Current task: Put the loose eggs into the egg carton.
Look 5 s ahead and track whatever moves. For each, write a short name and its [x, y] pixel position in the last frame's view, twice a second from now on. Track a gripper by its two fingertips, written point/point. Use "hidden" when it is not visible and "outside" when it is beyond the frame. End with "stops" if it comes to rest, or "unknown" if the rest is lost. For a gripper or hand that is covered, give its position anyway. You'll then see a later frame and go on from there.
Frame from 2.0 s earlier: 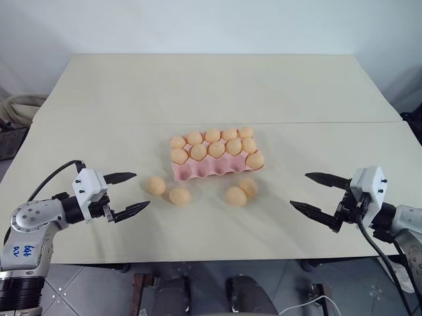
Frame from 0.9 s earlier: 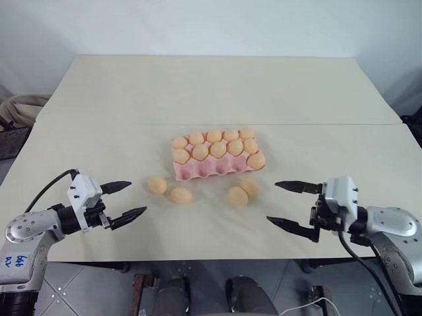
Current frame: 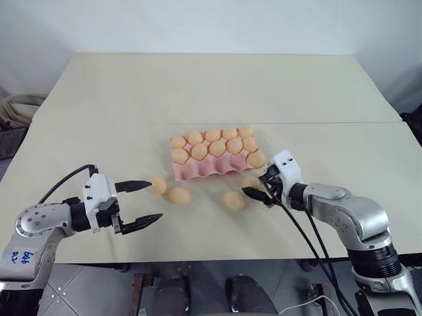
brown egg: [251, 184] [243, 174] [236, 158] [244, 161] [238, 161] [237, 161] [237, 160] [241, 160] [244, 157] stops
brown egg: [234, 201] [228, 204] [231, 202] [237, 202] [236, 196] [237, 188] [236, 180] [224, 161] stops
left gripper: [152, 184]/[163, 214] [152, 182]/[164, 212] [152, 182]/[166, 211] [155, 180]/[168, 209] [156, 174]/[167, 201] [154, 178]/[166, 206] [152, 181]/[165, 209] [151, 182]/[166, 210] [150, 182]/[164, 209] [143, 180]/[158, 206] [131, 178]/[146, 204]
right gripper: [258, 178]/[241, 189] [249, 171]/[236, 182] [243, 153]/[229, 165] [271, 160]/[255, 183] [289, 178]/[277, 208] [260, 178]/[249, 202] [243, 172]/[231, 189] [231, 154]/[216, 167] [243, 151]/[228, 175] [270, 172]/[261, 205] [266, 186]/[263, 224]

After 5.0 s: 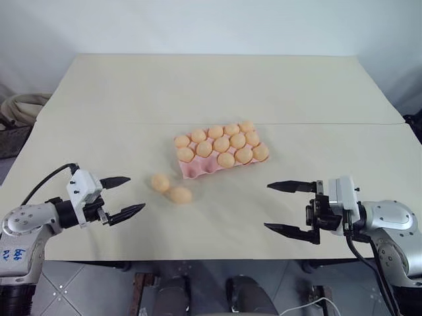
brown egg: [244, 155] [245, 155] [246, 155] [250, 155] [247, 155] [248, 155] [249, 155] [247, 155] [247, 155] [253, 155] [252, 154]
brown egg: [226, 160] [228, 160] [228, 159] [232, 159] [229, 159] [231, 159] [231, 159] [229, 159] [229, 159] [236, 159] [235, 157]
brown egg: [160, 182] [164, 180] [165, 174] [187, 155] [214, 157] [214, 159] [214, 161] [212, 161] [213, 160] [219, 160] [218, 159]
brown egg: [181, 195] [182, 194] [183, 193] [187, 192] [185, 193] [187, 192] [186, 194] [185, 193] [187, 186] [193, 152] [199, 161]
pink egg carton: [221, 151] [222, 151] [223, 150] [227, 150] [224, 149] [226, 149] [226, 149] [224, 149] [224, 149] [231, 149] [231, 147]
left gripper: [131, 178]/[146, 204] [158, 169]/[167, 194] [162, 170]/[171, 182] [181, 151]/[191, 164] [212, 149]/[222, 165] [172, 164]/[181, 188] [156, 176]/[164, 205] [189, 173]/[194, 201] [187, 178]/[193, 193] [191, 145]/[200, 158] [187, 146]/[198, 169]
right gripper: [266, 186]/[263, 224] [264, 188]/[260, 226] [264, 186]/[258, 223] [265, 190]/[258, 226] [268, 190]/[258, 226] [266, 191]/[258, 228] [264, 192]/[258, 229] [273, 194]/[266, 230] [272, 190]/[264, 226] [294, 188]/[284, 221] [294, 180]/[282, 215]

